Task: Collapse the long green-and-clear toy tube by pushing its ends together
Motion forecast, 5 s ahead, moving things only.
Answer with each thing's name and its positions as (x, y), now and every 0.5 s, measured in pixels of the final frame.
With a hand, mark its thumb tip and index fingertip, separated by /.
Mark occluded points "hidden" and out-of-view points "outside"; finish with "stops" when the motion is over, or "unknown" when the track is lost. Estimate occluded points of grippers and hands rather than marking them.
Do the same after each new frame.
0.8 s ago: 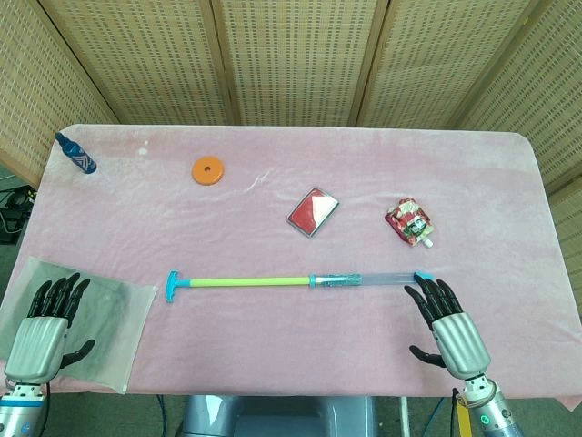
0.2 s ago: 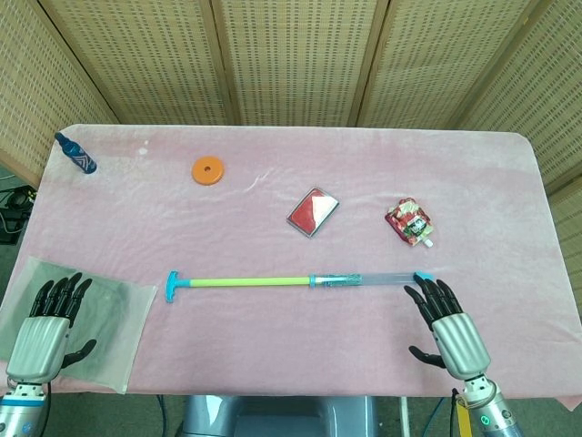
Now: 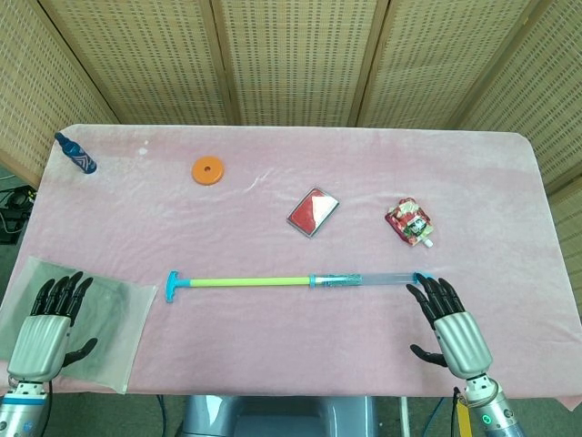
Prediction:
green-and-clear toy tube: (300, 281) (300, 281) (300, 281) (300, 281) (300, 281) (301, 281) (303, 276) (300, 261) (296, 253) (293, 246) (291, 242)
left robot hand: (96, 340)/(91, 279) (108, 320)/(110, 269) (140, 303)/(144, 266) (171, 290)/(176, 264) (188, 292)/(192, 271) (192, 290)/(196, 275) (190, 282)/(193, 271) (180, 267)/(183, 256) (173, 257)/(176, 247) (170, 250)/(173, 239) (167, 248)/(171, 237)
right robot hand: (411, 346)/(407, 286) (413, 346)/(409, 285) (413, 346)/(409, 285) (413, 346)/(410, 285) (416, 343)/(414, 281) (418, 341)/(418, 278) (418, 341)/(419, 278) (418, 339)/(419, 276) (414, 318)/(415, 260) (401, 280)/(398, 237) (395, 270)/(388, 229)

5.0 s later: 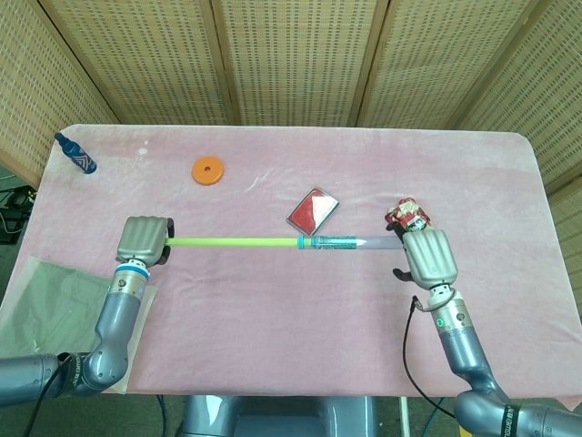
green-and-clear toy tube: (291, 242) (295, 240) (298, 236) (296, 239) (296, 244) (291, 252) (286, 259) (281, 261) (282, 262) (290, 247) (290, 246)
left robot hand: (167, 248)/(171, 237) (170, 247)/(174, 236) (168, 245)/(171, 234) (171, 246)/(175, 235) (187, 250)/(192, 239) (205, 257)/(209, 246) (216, 262)/(219, 251) (216, 263)/(221, 252) (222, 265)/(227, 246) (202, 287)/(212, 229) (189, 296)/(205, 237)
right robot hand: (395, 270)/(388, 229) (406, 248)/(406, 224) (415, 240)/(416, 224) (409, 244)/(409, 228) (395, 249)/(394, 234) (366, 261)/(366, 246) (347, 269)/(346, 253) (338, 271)/(334, 256) (336, 276)/(331, 255) (365, 285)/(354, 236) (389, 305)/(381, 244)

